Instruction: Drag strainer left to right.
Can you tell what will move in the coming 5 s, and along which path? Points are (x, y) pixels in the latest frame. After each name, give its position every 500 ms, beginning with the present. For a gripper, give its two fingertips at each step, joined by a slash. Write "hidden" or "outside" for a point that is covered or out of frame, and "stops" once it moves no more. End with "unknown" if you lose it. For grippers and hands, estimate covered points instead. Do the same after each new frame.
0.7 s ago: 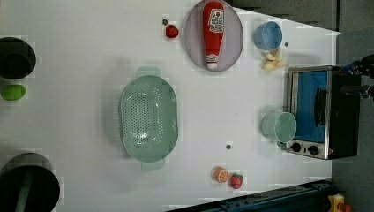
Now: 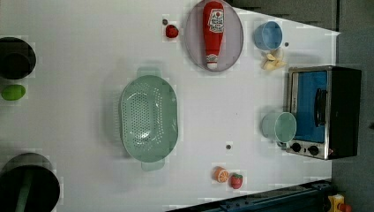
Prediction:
green oval strainer: (150, 119) (150, 119) (152, 119) (155, 120) (159, 120) (160, 121) (161, 121) (179, 119) (198, 117) (215, 115) (229, 112)
black robot gripper: outside (193, 131)/(214, 159) (186, 126)/(203, 153) (175, 119)/(187, 146) (165, 112)/(171, 138) (164, 107)/(168, 134) (169, 104)/(172, 131) (186, 103)/(189, 129) (202, 102)/(205, 127) (219, 101)/(221, 125) (234, 98)/(237, 122)

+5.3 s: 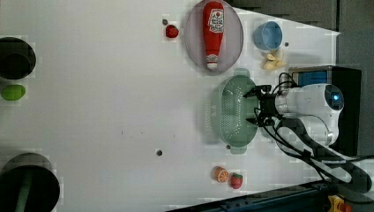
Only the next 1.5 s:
green oval strainer: (238, 111) (244, 112) (249, 112) (254, 112)
black robot gripper: (243, 96)/(246, 119) (247, 100)/(252, 123) (266, 99)/(274, 122) (285, 97)/(295, 122)

